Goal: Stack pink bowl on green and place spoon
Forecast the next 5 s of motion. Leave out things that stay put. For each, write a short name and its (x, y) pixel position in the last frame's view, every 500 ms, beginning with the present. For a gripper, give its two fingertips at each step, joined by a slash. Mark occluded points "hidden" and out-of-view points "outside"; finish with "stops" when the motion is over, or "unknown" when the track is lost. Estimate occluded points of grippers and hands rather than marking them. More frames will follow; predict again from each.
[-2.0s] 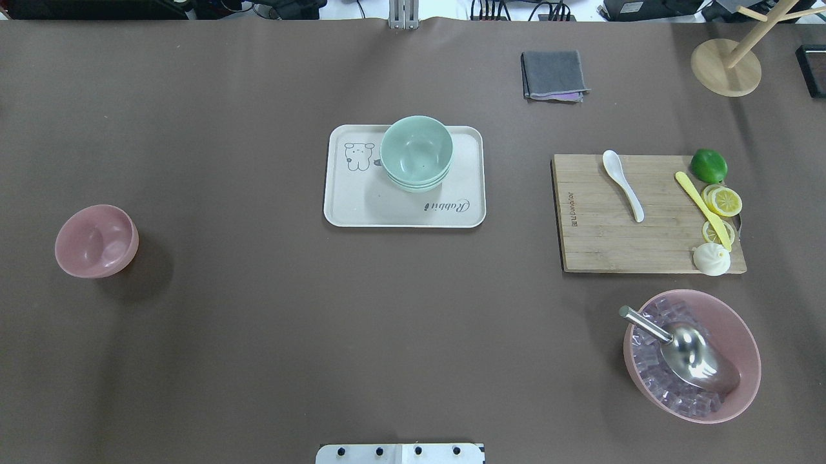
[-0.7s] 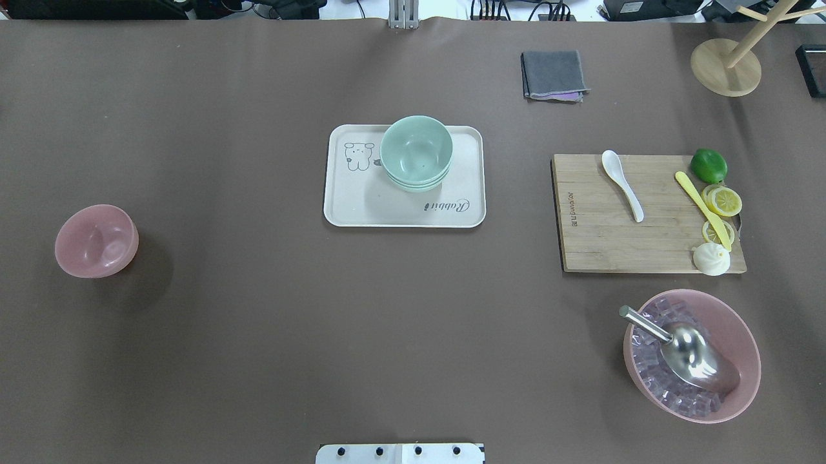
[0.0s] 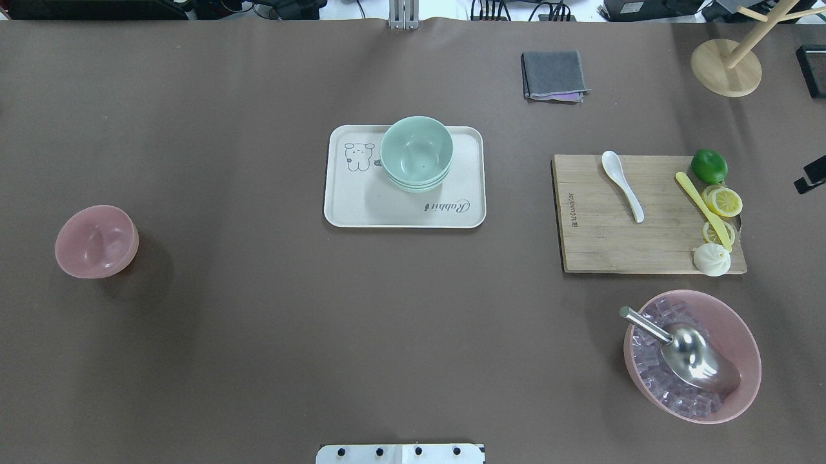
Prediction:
small pink bowl: (97, 241) (97, 241) (98, 241) (104, 240) (137, 218) (253, 174) (312, 158) (363, 145) (412, 133) (415, 138) (418, 142)
robot's left gripper: outside (28, 199)/(67, 209) (63, 225)/(85, 232) (78, 230)/(79, 231) (105, 212)/(107, 213) (216, 173)/(218, 173) (334, 174)/(336, 174) (369, 148)/(371, 147) (373, 144)/(375, 143) (378, 145)/(380, 144) (381, 157)/(383, 156)
robot's right gripper: (803, 188)/outside (751, 193)/(798, 186) (746, 194)/(793, 187) stops

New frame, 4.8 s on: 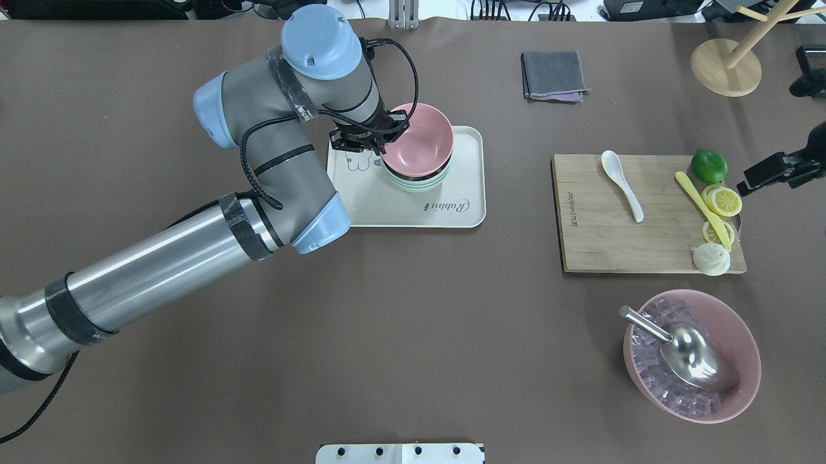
robot's left gripper: (380, 152)/(382, 151) (381, 162)/(383, 162) (380, 163)/(387, 161) (362, 157)/(402, 149) (281, 139)/(329, 131) (101, 115)/(155, 124) outside outside stops
robot's right gripper: (741, 191)/(788, 183) (741, 191)/(788, 183) (741, 191)/(788, 183) (740, 190)/(786, 182) (725, 186)/(771, 177) (679, 177)/(725, 171) (618, 188)/(663, 178) (608, 198)/(648, 189) (617, 202)/(644, 197) (618, 205)/(642, 200) (623, 203)/(631, 202)

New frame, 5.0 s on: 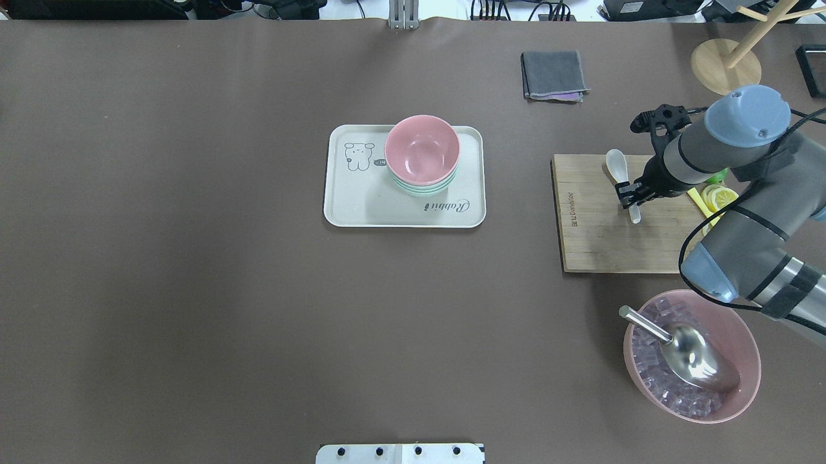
white ceramic spoon: (623, 183) (581, 153) (540, 128) (470, 113) hidden hidden hidden hidden (417, 164) stops
robot's right gripper: (624, 203)/(632, 202) (598, 180)/(606, 179) (520, 143)/(529, 144) (431, 120)/(440, 123) (404, 136)/(412, 140) (403, 152)/(411, 156) (403, 161)/(411, 164) (405, 160)/(424, 167) (401, 145)/(448, 159) (470, 112)/(520, 123) (574, 86)/(626, 92)

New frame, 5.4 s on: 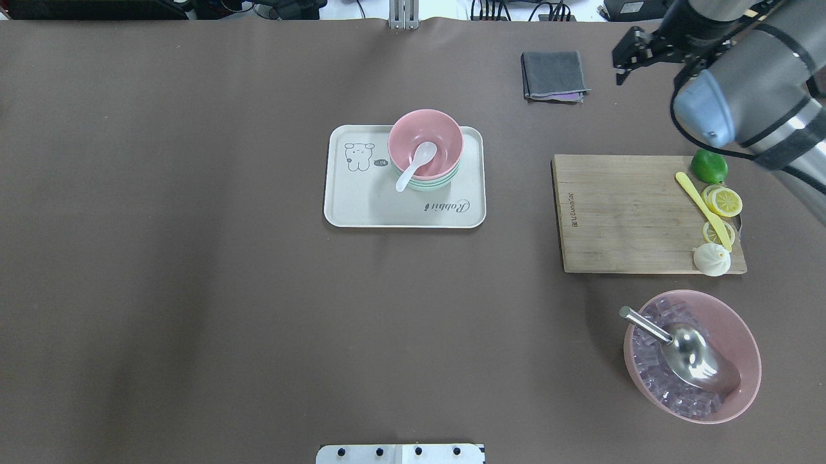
robot's right gripper: (667, 83)/(719, 85) (816, 125)/outside outside outside outside stops

